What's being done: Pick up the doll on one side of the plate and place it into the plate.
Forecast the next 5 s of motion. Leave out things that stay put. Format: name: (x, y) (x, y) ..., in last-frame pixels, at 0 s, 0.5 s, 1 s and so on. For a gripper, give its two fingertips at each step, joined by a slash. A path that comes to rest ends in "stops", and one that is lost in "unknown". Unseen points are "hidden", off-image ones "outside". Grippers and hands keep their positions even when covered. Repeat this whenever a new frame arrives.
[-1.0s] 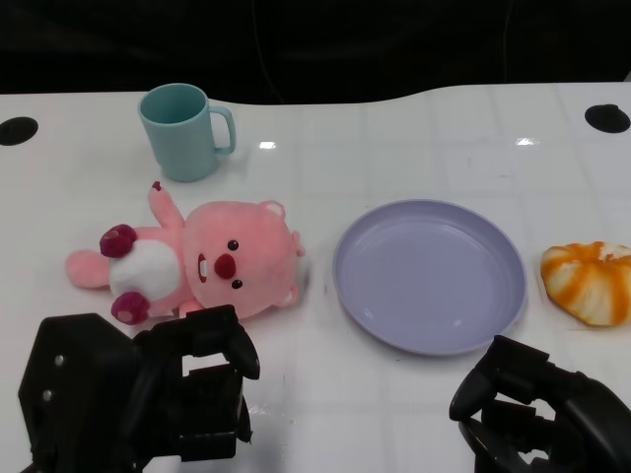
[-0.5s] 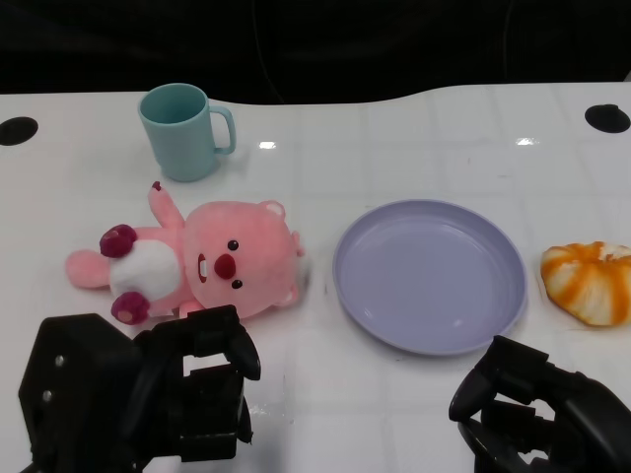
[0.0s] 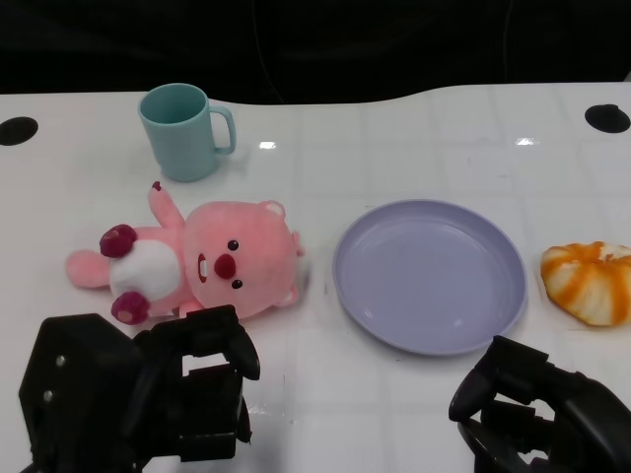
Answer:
pink plush doll: (197, 261) (197, 261) (197, 261) (197, 261) (197, 260) (194, 256) (191, 252) (193, 257) (200, 269) (223, 216) (321, 199)
left gripper: (247, 441)/(255, 378) (255, 375)/(272, 323) (230, 340)/(241, 238) (185, 311)/(198, 190) (187, 300)/(190, 199) (176, 294)/(181, 212) (166, 288)/(173, 225) (168, 296)/(175, 225) (178, 302)/(184, 232) (187, 252)/(194, 180) (286, 232)/(298, 154)
right gripper: (459, 424)/(453, 418) (459, 425)/(452, 419) (460, 425)/(453, 419) (461, 426)/(454, 420) (459, 429)/(453, 424) (458, 433)/(452, 428) (457, 438)/(452, 432) (457, 441)/(451, 435) (445, 438)/(438, 432) (438, 441)/(431, 436) (435, 448)/(428, 442)

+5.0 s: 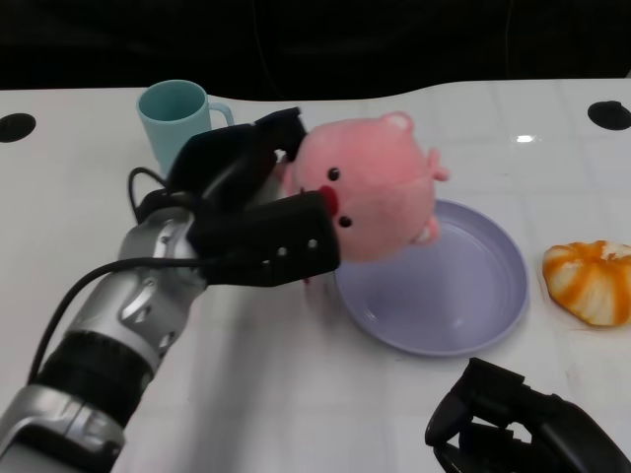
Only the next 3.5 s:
pink plush doll: (321, 199) (405, 232) (418, 258) stops
left gripper: (286, 232)/(298, 154) (374, 256)/(383, 186) (386, 273)/(403, 215) (391, 278)/(411, 158) (362, 284)/(383, 186) (332, 291)/(355, 214) (303, 298)/(327, 242) (263, 393)/(284, 332)
right gripper: (435, 448)/(428, 442) (432, 450)/(425, 444) (423, 453)/(416, 447) (425, 450)/(419, 444) (429, 447)/(423, 441) (433, 444)/(427, 439) (438, 441)/(431, 436) (444, 438)/(438, 432)

